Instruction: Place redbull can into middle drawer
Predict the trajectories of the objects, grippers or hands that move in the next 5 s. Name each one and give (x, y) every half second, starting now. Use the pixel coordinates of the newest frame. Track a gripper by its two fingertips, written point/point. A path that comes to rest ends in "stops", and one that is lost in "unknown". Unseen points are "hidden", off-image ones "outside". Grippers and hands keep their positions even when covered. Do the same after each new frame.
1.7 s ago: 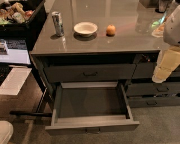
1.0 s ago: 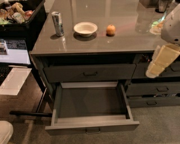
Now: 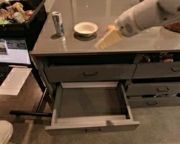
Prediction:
robot gripper with tan fingers: (96, 47)/(108, 30) (95, 44)/(107, 30) (94, 41)/(105, 30) (79, 32)/(90, 23) (63, 21)/(72, 14) (51, 16)/(60, 8) (49, 18)/(57, 9) (50, 20)/(55, 11) (51, 24)/(55, 14) (50, 26)/(55, 16) (48, 25)/(53, 15)

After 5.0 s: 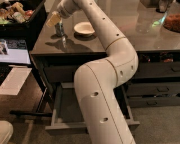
silver and blue Red Bull can: (58, 24) (58, 24) (58, 24) (57, 24) (59, 22) (59, 8) hidden (70, 6) (80, 29) (89, 55) (90, 65)
robot gripper with tan fingers: (48, 25)/(53, 15) (50, 24)/(55, 17) (52, 22)/(56, 19) (52, 23)/(56, 19) (53, 21)/(57, 17) (53, 6)/(58, 4) outside outside outside (81, 51)/(88, 45) (83, 61)/(89, 55)

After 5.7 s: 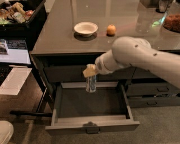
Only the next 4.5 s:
silver and blue Red Bull can: (91, 78) (93, 95) (94, 102) (94, 103) (93, 100) (94, 100) (93, 101) (92, 102) (92, 104) (92, 104)
robot gripper with tan fingers: (84, 74)/(90, 69) (87, 91)/(92, 87) (89, 98)/(94, 96) (90, 99)/(95, 98) (89, 96)/(94, 96) (90, 95)/(95, 98) (91, 95)/(96, 100) (91, 96)/(96, 102) (90, 98)/(97, 105) (90, 99)/(97, 106)

